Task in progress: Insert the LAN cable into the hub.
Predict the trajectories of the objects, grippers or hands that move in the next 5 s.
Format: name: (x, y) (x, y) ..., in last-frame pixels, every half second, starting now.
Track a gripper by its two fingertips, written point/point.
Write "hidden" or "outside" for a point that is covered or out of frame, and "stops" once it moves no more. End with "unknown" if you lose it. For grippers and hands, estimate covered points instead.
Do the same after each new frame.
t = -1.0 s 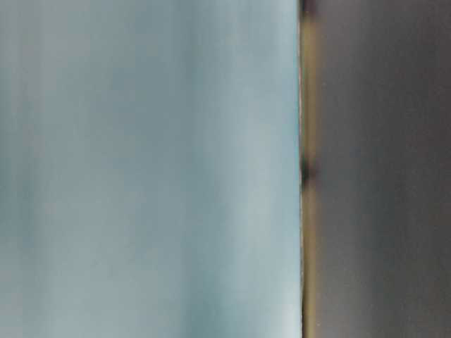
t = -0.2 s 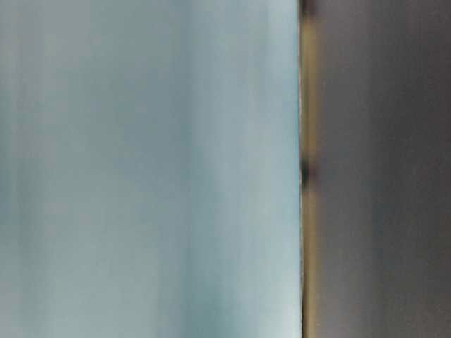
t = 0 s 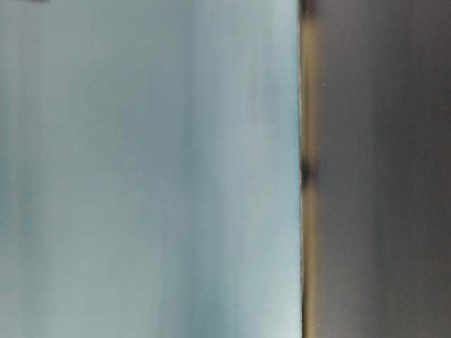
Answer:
grey USB hub: hidden hidden hidden hidden hidden hidden hidden (406, 279) (393, 298) (385, 289) (380, 282)
blue LAN cable: hidden hidden hidden hidden hidden hidden hidden hidden hidden (447, 144) (425, 155)
right gripper: outside (328, 30)/(363, 7) (336, 52)/(368, 22) (326, 62)/(354, 34) (323, 65)/(349, 37) (326, 61)/(353, 31) (373, 72)/(404, 49) (427, 94)/(450, 81) (450, 118)/(450, 112) (450, 130)/(450, 129) (434, 169)/(441, 168)
left gripper: outside outside outside (444, 326)/(450, 337) (450, 309)/(450, 337) (450, 306)/(450, 330) (418, 306)/(434, 321) (381, 314)/(411, 321) (368, 331)/(396, 337) (360, 325)/(386, 334) (355, 318)/(383, 327)

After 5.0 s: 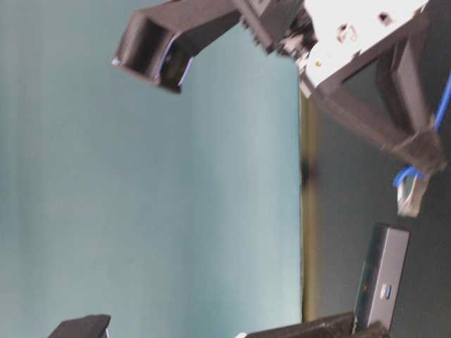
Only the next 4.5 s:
grey USB hub: (380, 282) (387, 279) (392, 275) (404, 266) (420, 259) (424, 258) hidden hidden hidden hidden
blue LAN cable: (424, 155) (423, 158) (425, 164) (430, 179) (436, 190) (439, 191) hidden hidden hidden hidden
right gripper: (434, 170)/(440, 169) (429, 184)/(436, 183) (432, 185)/(439, 184) (443, 186)/(447, 185) (450, 184)/(450, 183) (442, 151)/(450, 145) (421, 71)/(450, 53) (389, 21)/(437, 0) outside outside
left gripper: (355, 318)/(383, 327) (361, 315)/(390, 325) (365, 311)/(395, 320) (376, 300)/(407, 310) (391, 294)/(424, 304) (401, 292)/(434, 304) (417, 293)/(446, 308) (368, 287)/(392, 314) (290, 283)/(306, 313) outside

